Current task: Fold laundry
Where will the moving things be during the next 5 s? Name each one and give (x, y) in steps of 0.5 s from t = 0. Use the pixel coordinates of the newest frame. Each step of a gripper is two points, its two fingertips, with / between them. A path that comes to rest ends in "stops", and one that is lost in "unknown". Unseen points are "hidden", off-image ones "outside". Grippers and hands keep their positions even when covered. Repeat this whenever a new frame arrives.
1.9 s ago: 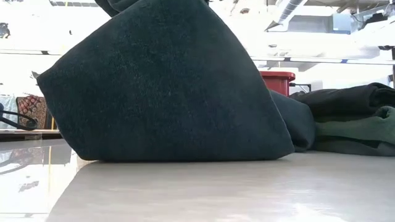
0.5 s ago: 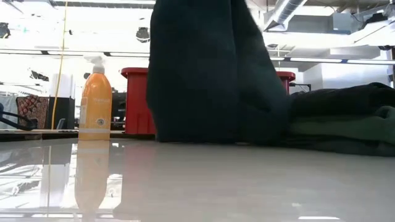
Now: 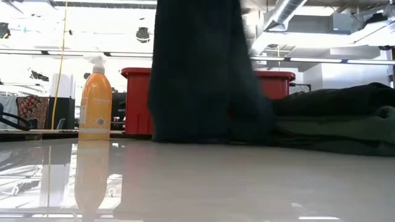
dark blue jeans: (204, 71) (268, 83) (279, 81) (254, 88) (256, 91) (224, 87) (279, 76) (252, 76) (199, 78) (144, 80) (113, 83)

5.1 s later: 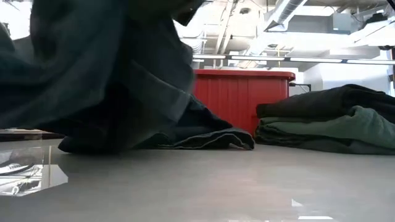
dark blue jeans: (108, 83) (99, 105) (96, 114) (90, 116) (91, 116) (91, 117) (91, 117) (94, 117) (97, 118) (100, 118) (110, 114)
left gripper: outside outside outside outside outside outside outside (130, 46)/(74, 41) (128, 85)/(92, 82) (127, 124)/(110, 124) (129, 147)/(122, 148)
right gripper: (176, 22)/(185, 26) (178, 54)/(185, 54) (188, 139)/(194, 144) (169, 126)/(176, 136) (172, 120)/(178, 129) (188, 133)/(196, 143) (194, 133)/(201, 143) (196, 112)/(199, 116) (186, 108)/(189, 112) (176, 104)/(180, 108) (186, 80)/(190, 84)

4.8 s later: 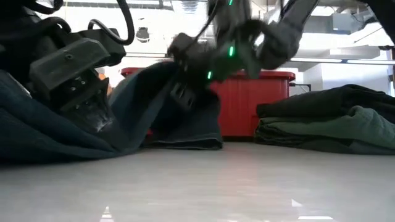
dark blue jeans: (102, 118) (122, 107) (134, 102) (146, 104) (154, 116) (157, 122) (157, 124) (157, 125) (157, 125) (167, 127) (184, 131)
left gripper: (127, 148)/(120, 149) (132, 146)/(125, 147) (177, 128)/(171, 130) (187, 128)/(182, 131) (163, 143)/(158, 145) (148, 148)/(143, 150) (143, 149)/(138, 151) (142, 152)/(137, 153) (143, 152)/(138, 154) (110, 158)/(99, 159) (55, 167)/(36, 169)
right gripper: (170, 102)/(174, 106) (209, 47)/(214, 51) (265, 13)/(271, 16) (297, 14)/(304, 18) (323, 21)/(330, 24) outside (262, 26)/(267, 30) (267, 38)/(272, 39) (269, 52)/(277, 51) (298, 58)/(306, 57) (347, 63)/(354, 63)

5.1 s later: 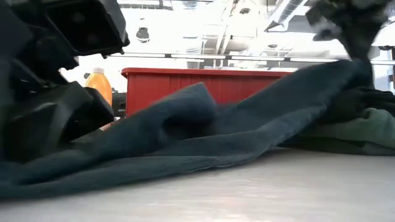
left gripper: (40, 170)/(19, 171) (26, 174)/(7, 175) (22, 174)/(5, 176) (22, 174)/(5, 176) (22, 174)/(5, 176) (22, 174)/(5, 176) (34, 173)/(9, 174) (34, 173)/(9, 174) (35, 173)/(10, 174) (37, 172)/(12, 174) (40, 171)/(15, 173)
right gripper: (360, 64)/(367, 64) (378, 69)/(385, 69) (343, 60)/(348, 62) (334, 70)/(341, 71) (330, 82)/(339, 83) (329, 84)/(335, 84) (316, 71)/(321, 71) (321, 81)/(326, 81) (252, 104)/(259, 106) (200, 122)/(209, 124) (201, 123)/(207, 124)

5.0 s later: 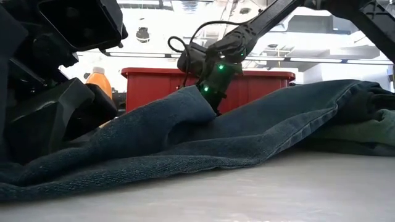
dark blue jeans: (188, 136) (188, 129) (191, 129) (194, 134) (194, 134) (194, 134) (195, 134) (196, 133) (197, 132) (199, 131) (201, 122)
left gripper: (40, 171)/(15, 173) (40, 171)/(15, 173) (60, 170)/(28, 166) (43, 174)/(15, 173) (43, 174)/(15, 173) (44, 174)/(15, 173) (47, 174)/(16, 173) (49, 174)/(17, 172) (51, 173)/(18, 172) (52, 173)/(19, 171) (62, 170)/(31, 164)
right gripper: (199, 126)/(205, 128) (238, 71)/(243, 72) (323, 73)/(329, 75) (344, 69)/(350, 72) (307, 36)/(312, 39) (290, 74)/(298, 75) (287, 93)/(299, 93) (303, 84)/(313, 84) (321, 63)/(328, 63) (338, 42)/(343, 42) (327, 21)/(332, 22)

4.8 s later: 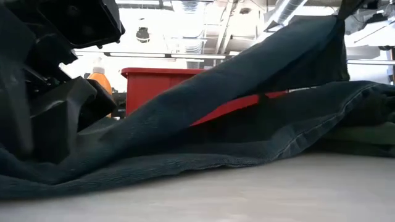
dark blue jeans: (204, 117) (198, 128) (194, 136) (194, 136) (195, 136) (197, 135) stops
left gripper: (60, 170)/(30, 163) (63, 170)/(32, 165) (63, 170)/(32, 165) (60, 170)/(28, 165) (60, 170)/(28, 165) (60, 170)/(26, 166) (29, 170)/(10, 168) (9, 171)/(0, 171) (13, 171)/(0, 171) stops
right gripper: (337, 19)/(342, 20) (313, 23)/(317, 24) (290, 46)/(295, 47) (280, 86)/(286, 86) (292, 88)/(297, 88) (307, 73)/(313, 72) (338, 61)/(344, 60) (371, 72)/(377, 72) (375, 83)/(381, 83) (366, 85)/(374, 85) (367, 95)/(378, 95)

